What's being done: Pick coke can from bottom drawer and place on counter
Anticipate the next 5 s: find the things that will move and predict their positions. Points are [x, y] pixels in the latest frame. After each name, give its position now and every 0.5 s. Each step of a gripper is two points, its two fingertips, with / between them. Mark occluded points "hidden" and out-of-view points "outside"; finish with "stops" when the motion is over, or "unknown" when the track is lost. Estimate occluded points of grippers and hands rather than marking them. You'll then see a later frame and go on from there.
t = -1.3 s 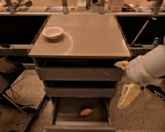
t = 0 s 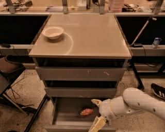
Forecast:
white gripper with yellow fingers: [90, 131]/[92, 101] [89, 131]/[91, 108] [86, 131]/[92, 116] [87, 131]/[99, 114] [89, 129]/[105, 113] [84, 124]/[97, 110] [80, 119]/[93, 106] [78, 117]/[91, 105] [76, 118]/[87, 108] [76, 119]/[86, 110] [78, 118]/[88, 109]

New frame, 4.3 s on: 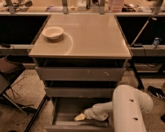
red coke can: [87, 112] [87, 113] [87, 113] [85, 114] [80, 114] [79, 114] [80, 115] [79, 114] [78, 114] [78, 114] [77, 112]
white gripper with yellow fingers: [75, 119]/[85, 110] [77, 119]/[87, 109] [78, 118]/[88, 109] [75, 120]/[85, 111] [73, 122]/[83, 113] [71, 122]/[82, 113] [71, 121]/[81, 112] [71, 120]/[80, 111] [72, 119]/[78, 112] [73, 119]/[77, 113] [74, 119]/[77, 115]

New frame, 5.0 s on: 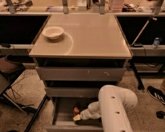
red coke can: [77, 112] [77, 113] [81, 112] [89, 112] [98, 112] [99, 110] [102, 102] [108, 88] [112, 73] [111, 72] hidden
white gripper with yellow fingers: [74, 119]/[77, 115] [75, 119]/[78, 115] [81, 119]/[85, 115] [91, 120]/[94, 114] [101, 120]/[104, 112] [102, 118]/[105, 109] [106, 111]/[109, 101] [113, 98]/[117, 86] [117, 84]/[122, 73] [121, 70]/[124, 61] [136, 36]/[135, 32]

